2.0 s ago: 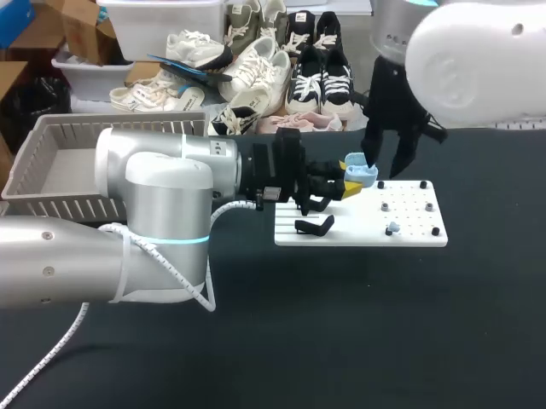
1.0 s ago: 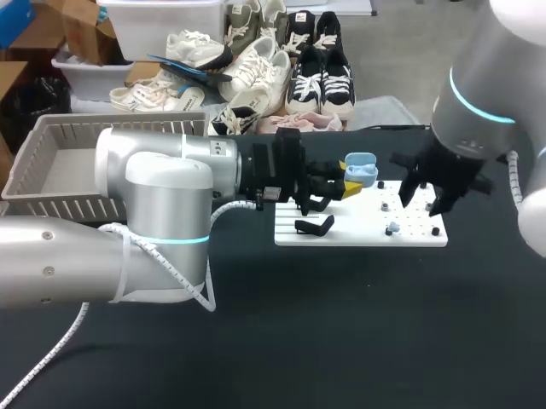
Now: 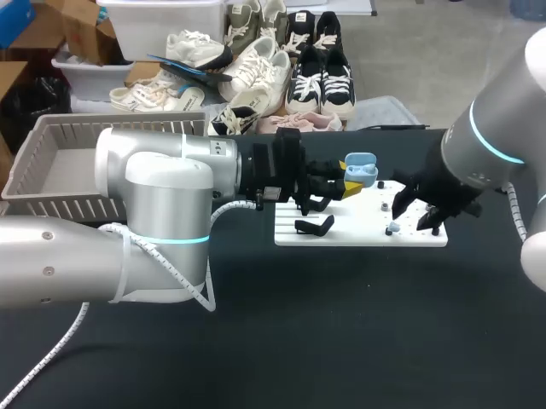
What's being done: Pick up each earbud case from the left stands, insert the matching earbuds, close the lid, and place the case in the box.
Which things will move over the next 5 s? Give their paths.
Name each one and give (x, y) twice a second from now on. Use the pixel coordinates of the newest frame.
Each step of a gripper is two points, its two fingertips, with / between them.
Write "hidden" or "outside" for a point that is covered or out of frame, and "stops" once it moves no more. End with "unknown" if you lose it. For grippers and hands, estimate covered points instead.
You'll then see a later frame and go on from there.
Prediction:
robot's right gripper: (399, 217)/(419, 225) (390, 219)/(410, 227) (388, 224)/(408, 233) (388, 225)/(407, 234) (387, 226)/(406, 235) (388, 227)/(406, 236) (386, 228)/(402, 236) (390, 230)/(400, 234) (391, 229)/(398, 233) (399, 224)/(406, 228) (411, 236)/(419, 239)

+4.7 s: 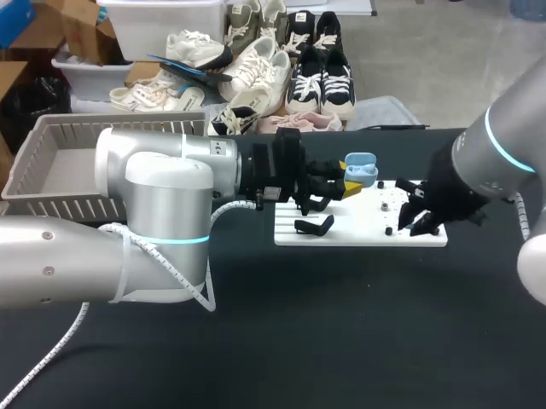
light blue earbud: (409, 226) hidden hidden hidden hidden (367, 169) (365, 165) (364, 164) (364, 164) (363, 167) (362, 169)
robot's right gripper: (404, 227)/(411, 231) (417, 242)/(426, 244) (409, 237)/(418, 236) (386, 197)/(395, 194) (370, 177)/(378, 174) (364, 168)/(372, 165) (360, 164)/(367, 160) (359, 163)/(367, 160) (359, 161)/(367, 158) (359, 167)/(367, 164) (358, 169)/(365, 166)

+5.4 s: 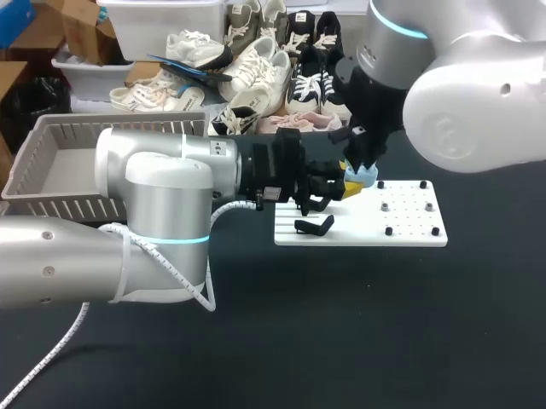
robot's right gripper: (356, 168)/(364, 165) (355, 167)/(363, 164) (354, 167)/(361, 164) (355, 170)/(363, 166) (356, 171)/(363, 168) (353, 173)/(366, 167) (359, 150)/(374, 145) (370, 136)/(386, 133) (361, 145)/(376, 143) (365, 148)/(379, 146) (367, 150)/(380, 148)

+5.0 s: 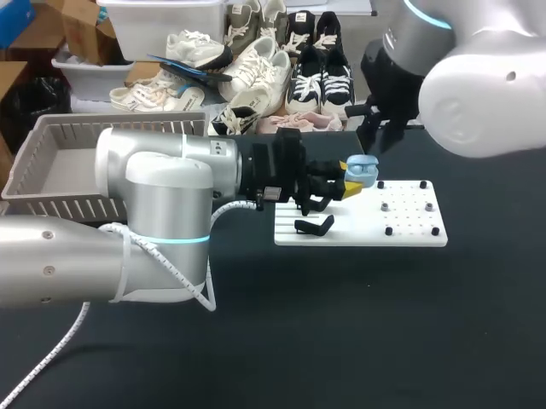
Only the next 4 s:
light blue earbud case: (362, 171) (357, 170) (339, 164) (266, 139) (211, 136) (183, 147) hidden hidden hidden
robot's left gripper: (357, 174)/(360, 186) (357, 174)/(360, 185) (339, 162)/(342, 174) (262, 133)/(267, 145) (200, 137)/(205, 148) (174, 145)/(180, 154) (166, 158)/(172, 166) (161, 159)/(169, 173) (172, 131)/(185, 160)
robot's right gripper: (367, 150)/(380, 148) (376, 153)/(390, 153) (432, 171)/(448, 174) (450, 202)/(467, 206) (449, 207)/(467, 212) (432, 207)/(449, 212) (417, 206)/(433, 210) (418, 207)/(435, 211) (422, 197)/(439, 201)

